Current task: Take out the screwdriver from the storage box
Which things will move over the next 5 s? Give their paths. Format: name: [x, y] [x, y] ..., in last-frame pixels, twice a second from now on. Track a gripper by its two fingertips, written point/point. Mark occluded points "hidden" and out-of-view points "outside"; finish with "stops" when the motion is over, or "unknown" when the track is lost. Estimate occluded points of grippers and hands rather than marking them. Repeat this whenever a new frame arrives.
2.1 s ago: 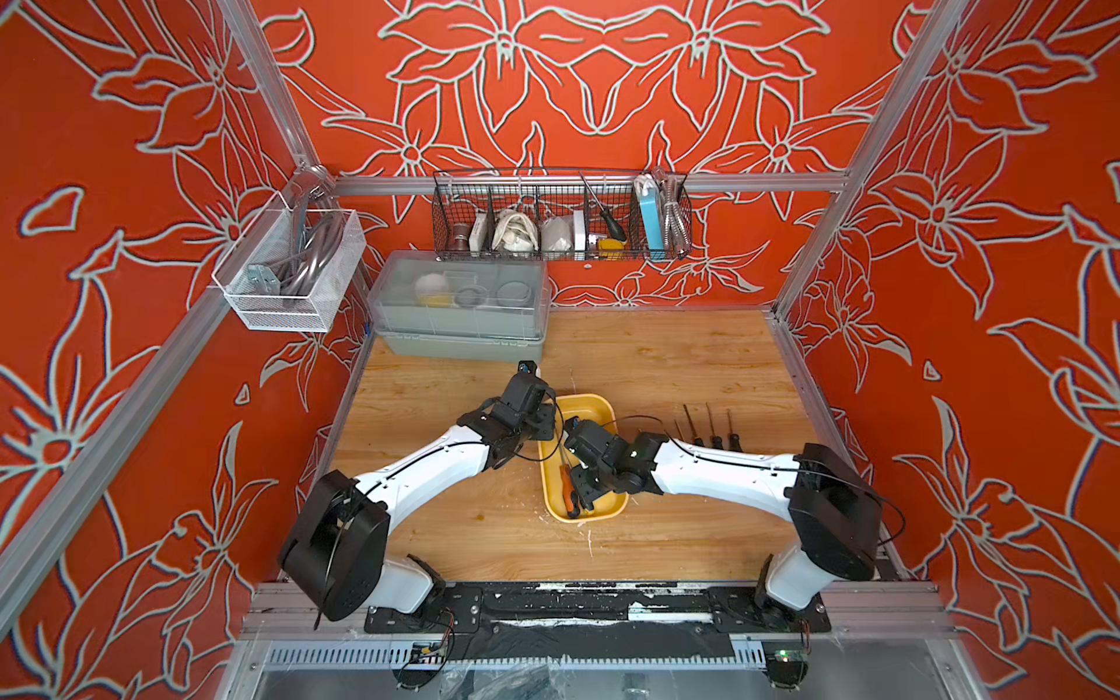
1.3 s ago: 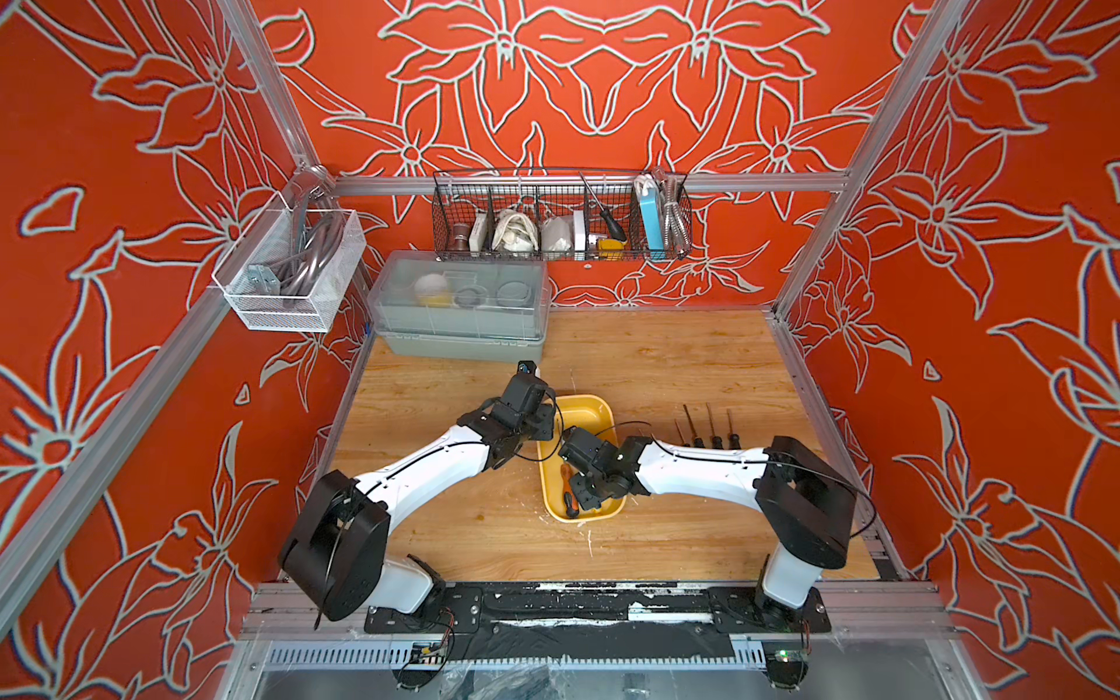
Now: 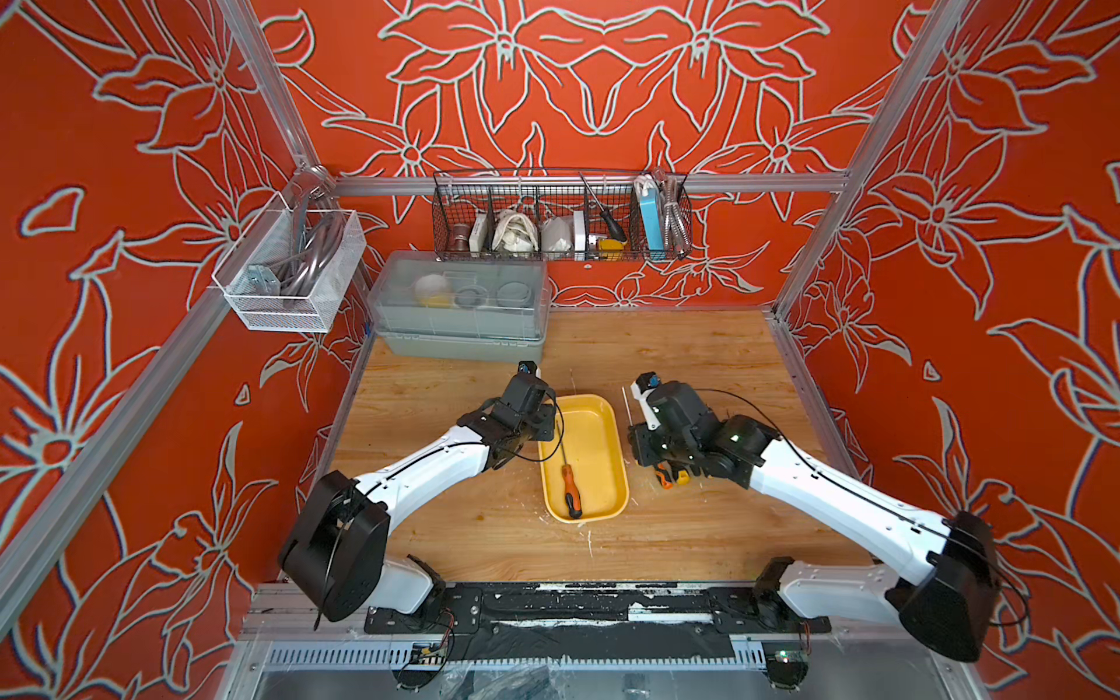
black and yellow screwdriver: [633, 427] [646, 448] [639, 453] [639, 458] stops
robot's right gripper: [629, 438]/[636, 436] [646, 459]/[653, 457] [637, 467]/[643, 465] [638, 469]/[644, 468] [640, 469]/[647, 467] [640, 469]/[647, 467] [637, 471]/[648, 468] [636, 469]/[648, 466] [640, 448]/[653, 445] [600, 458]/[614, 453] [572, 475]/[586, 470]

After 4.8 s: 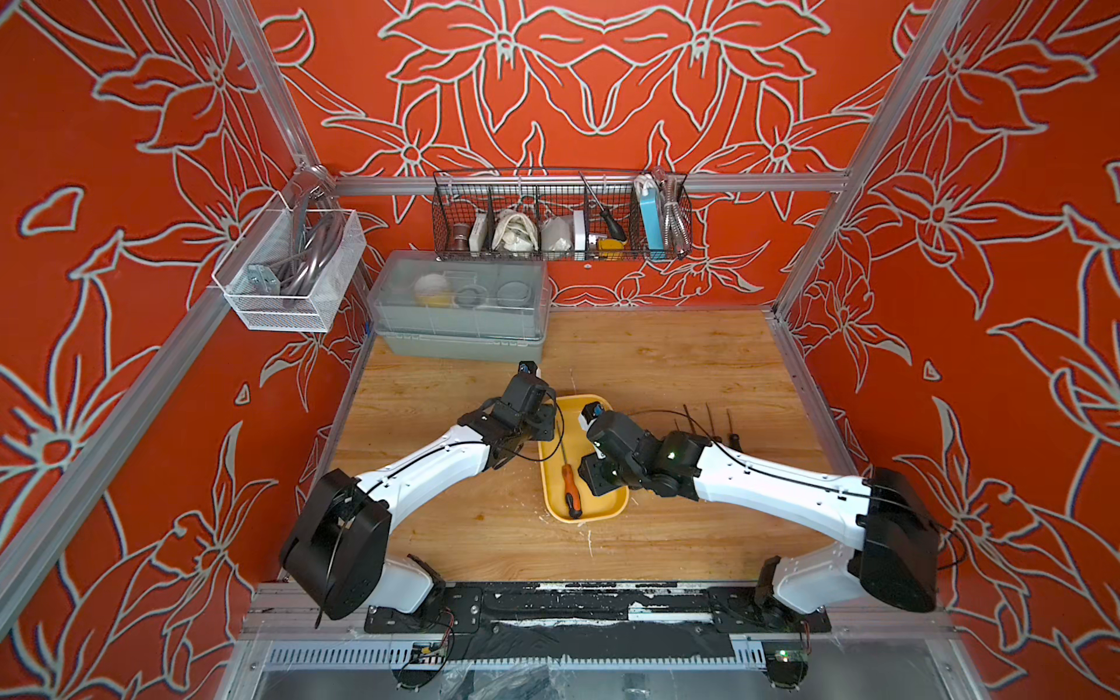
long orange-handled screwdriver: [567, 480] [567, 480] [570, 478] [574, 478] [581, 469] [590, 449] [657, 428] [705, 422] [740, 425] [760, 424] [757, 429]
robot's right gripper: [579, 472]/[593, 467] [565, 482]/[581, 476] [563, 487]/[580, 480] [568, 484]/[576, 481] [577, 481]/[586, 479] [585, 465]/[593, 463] [653, 433]/[661, 432] [695, 435]/[704, 435] [741, 439]/[750, 441] [756, 426]/[765, 428] [752, 432]/[761, 434]

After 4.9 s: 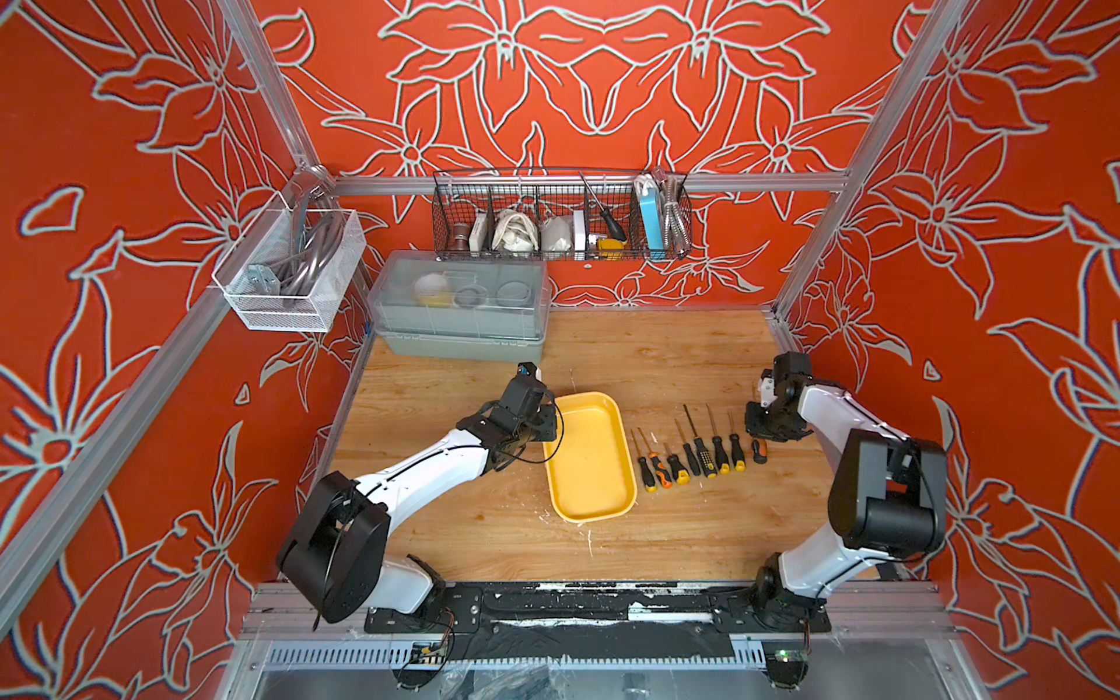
robot's left gripper: [546, 416]/[549, 416] [545, 417]/[548, 417] [545, 418]/[548, 418] [544, 418]/[547, 418] [544, 418]/[547, 418] [543, 420]/[546, 420] [549, 414]/[552, 414] [544, 418]/[552, 418] [526, 404]/[560, 406] [468, 413]/[513, 406] [423, 426]/[468, 418]
robot's right gripper: [752, 432]/[761, 434] [749, 433]/[757, 435] [746, 437]/[754, 439] [745, 436]/[754, 438] [743, 436]/[755, 438] [741, 429]/[756, 432] [738, 426]/[754, 429] [738, 411]/[759, 414] [726, 406]/[768, 411] [729, 403]/[772, 408] [708, 418]/[747, 412]

